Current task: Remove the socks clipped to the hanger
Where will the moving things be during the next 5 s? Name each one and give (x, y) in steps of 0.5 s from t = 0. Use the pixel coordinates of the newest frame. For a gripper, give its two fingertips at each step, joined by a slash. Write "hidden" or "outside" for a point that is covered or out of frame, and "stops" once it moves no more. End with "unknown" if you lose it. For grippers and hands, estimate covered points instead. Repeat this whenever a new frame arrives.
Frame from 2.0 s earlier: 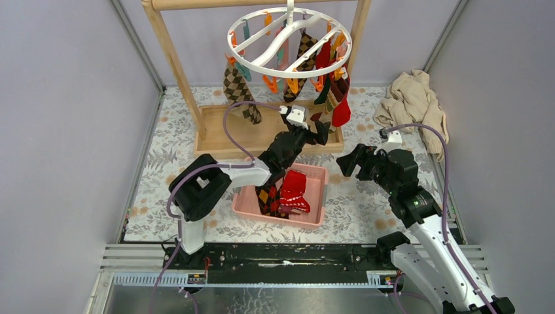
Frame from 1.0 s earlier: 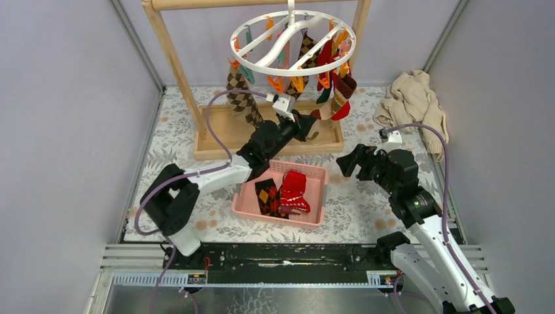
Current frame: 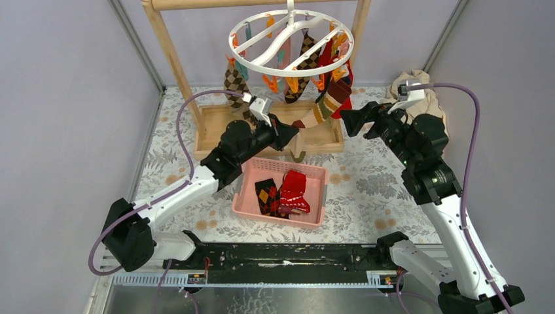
striped beige sock: (318, 114) (303, 109) (307, 116) (320, 118) (333, 119) (344, 121) (336, 113) (326, 99) (331, 109) stops
robot's left gripper: (296, 126)/(296, 126) (278, 121)/(278, 121) (284, 133)/(285, 133) (315, 154)/(315, 154) (329, 141)/(330, 142) (338, 140)/(339, 141) (340, 136)/(341, 136) (335, 138)/(336, 138) (298, 140)/(308, 142) (287, 146)/(298, 148) (283, 147)/(295, 149)
robot's right gripper: (342, 110)/(365, 106) (333, 103)/(353, 96) (330, 129)/(348, 126) (326, 154)/(341, 153) (331, 166)/(347, 165) (334, 173)/(348, 169) (330, 168)/(345, 163) (327, 155)/(341, 152) (324, 140)/(340, 139) (324, 128)/(342, 126) (324, 127)/(327, 127)

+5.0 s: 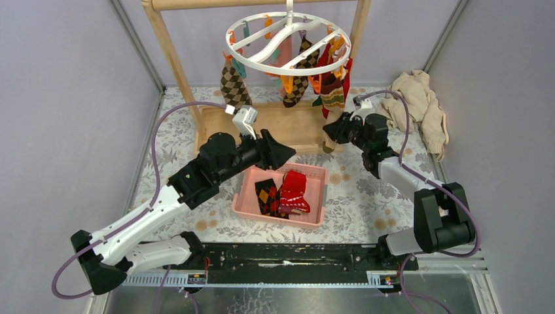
striped beige sock: (332, 110) (339, 111) (338, 115) (336, 117) (328, 119) stops
robot's left gripper: (284, 147)/(295, 149) (294, 152)/(305, 155) (306, 158)/(316, 162) (309, 157)/(317, 162) (310, 158)/(318, 162) (317, 157)/(317, 157) (313, 155)/(313, 155) (313, 155)/(313, 155) (317, 149)/(317, 149) stops
robot's right gripper: (324, 127)/(327, 126) (323, 124)/(323, 124) (320, 132)/(320, 132) (316, 132)/(316, 132) (304, 141)/(305, 142) (305, 144)/(306, 144) (315, 129)/(328, 128) (338, 110)/(363, 108) (340, 82)/(363, 80) (329, 72)/(352, 69) (328, 67)/(349, 65)

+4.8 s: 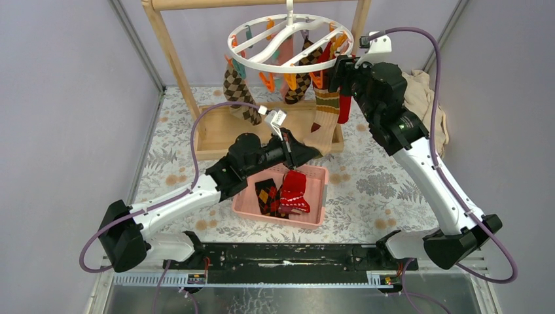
striped beige sock: (324, 117) (324, 119) (326, 120) (305, 146) (287, 169) (269, 189) (258, 199) (258, 198) (261, 195) stops
robot's left gripper: (318, 149)/(318, 149) (318, 150)/(318, 150) (319, 150)/(319, 150) (313, 153)/(313, 153) (293, 161)/(293, 161) (276, 185)/(278, 185) (270, 194)/(289, 197) (278, 176)/(296, 182) (270, 180)/(285, 188) (263, 187)/(276, 195) (260, 186)/(275, 193)
robot's right gripper: (329, 69)/(351, 67) (327, 62)/(350, 60) (333, 62)/(343, 61) (324, 66)/(348, 64) (327, 102)/(351, 100) (322, 140)/(341, 137) (320, 155)/(338, 152) (319, 160)/(337, 157) (317, 170)/(338, 166) (314, 172)/(333, 170) (321, 162)/(343, 164)

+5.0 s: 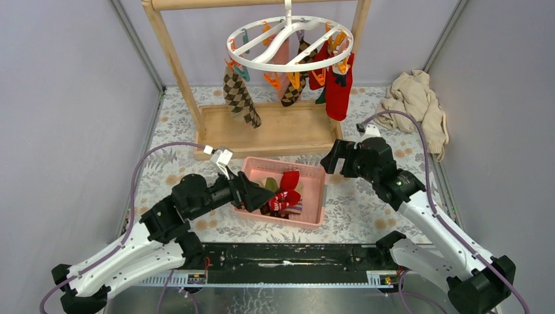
red sock with bear figure: (338, 88) (338, 88) (338, 88) (338, 88) (338, 88) (338, 88) (338, 86) (334, 87) (335, 89) (332, 91) (315, 100)
robot's left gripper: (261, 187)/(275, 193) (264, 184)/(280, 190) (265, 184)/(281, 190) (267, 183)/(284, 187) (264, 179)/(282, 184) stops
robot's right gripper: (322, 161)/(344, 163) (331, 164)/(353, 165) (326, 168)/(348, 169) (323, 161)/(345, 162) (324, 130)/(346, 134) (323, 125)/(343, 130) (341, 92)/(360, 99) (332, 83)/(347, 86) (332, 82)/(339, 84) (332, 85)/(332, 85) (311, 96)/(311, 96)

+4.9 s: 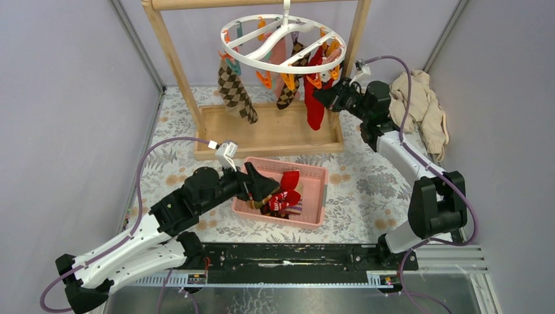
red sock with bear figure: (317, 98) (301, 110) (296, 117) (296, 119) (297, 120) (295, 123) (291, 126) (290, 127) (290, 128) (293, 126) (296, 124)
robot's left gripper: (262, 180)/(279, 183) (262, 181)/(278, 184) (262, 182)/(279, 185) (263, 182)/(279, 185) (263, 183)/(279, 186) (271, 175)/(289, 180) (276, 155)/(295, 163) (272, 147)/(292, 155) (287, 150)/(292, 152) (292, 148)/(292, 149) (293, 148)/(294, 148)
robot's right gripper: (313, 94)/(314, 94) (295, 109)/(295, 109) (287, 121)/(287, 120) (290, 121)/(290, 121) (290, 125)/(291, 124) (289, 128)/(289, 128) (285, 135)/(285, 134) (284, 136)/(284, 136) (284, 136)/(284, 136) (285, 137)/(294, 134) (304, 125)/(320, 119)

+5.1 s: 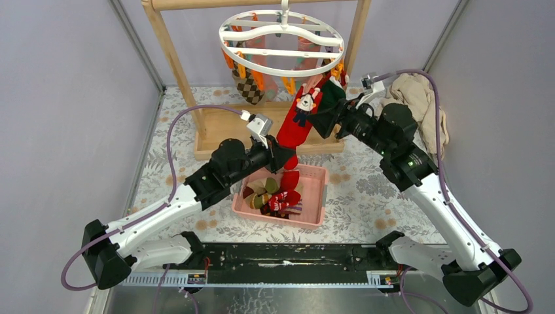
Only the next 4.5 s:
red sock with bear figure: (297, 124) (298, 124) (300, 122) (298, 127) (279, 166) (284, 176) (302, 189) (308, 193) stops
robot's left gripper: (294, 148)/(294, 149) (295, 148)/(295, 149) (295, 149)/(295, 150) (295, 150)/(296, 150) (288, 156)/(289, 156) (290, 176)/(291, 176) (308, 187)/(311, 189) (295, 188)/(311, 194) (299, 171)/(307, 173) (300, 183)/(304, 185)
robot's right gripper: (307, 116)/(323, 111) (309, 84)/(322, 82) (312, 73)/(323, 72) (314, 71)/(317, 70) (308, 73)/(323, 71) (314, 98)/(334, 94) (318, 116)/(339, 113) (317, 124)/(338, 121) (318, 128)/(339, 125) (323, 129)/(345, 126)

